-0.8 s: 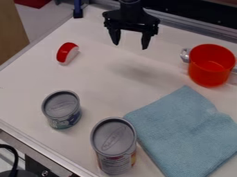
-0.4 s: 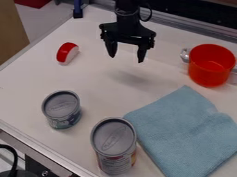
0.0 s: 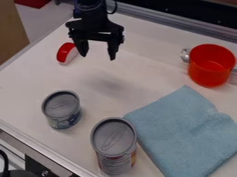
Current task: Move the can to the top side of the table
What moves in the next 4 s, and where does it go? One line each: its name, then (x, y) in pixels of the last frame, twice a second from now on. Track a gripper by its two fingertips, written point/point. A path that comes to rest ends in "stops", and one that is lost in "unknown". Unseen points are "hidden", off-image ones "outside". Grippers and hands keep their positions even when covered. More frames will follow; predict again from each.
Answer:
short blue tuna can: (62, 109) (62, 109) (62, 109) (62, 109) (63, 109) (68, 104) (89, 84) (116, 59) (128, 45)
black robot gripper: (84, 56)/(112, 60) (54, 80)/(80, 89) (23, 102)/(47, 115) (21, 111)/(45, 125) (25, 116)/(49, 131) (37, 114)/(62, 127) (65, 92)/(88, 102) (97, 71)/(121, 77) (111, 58)/(136, 62)

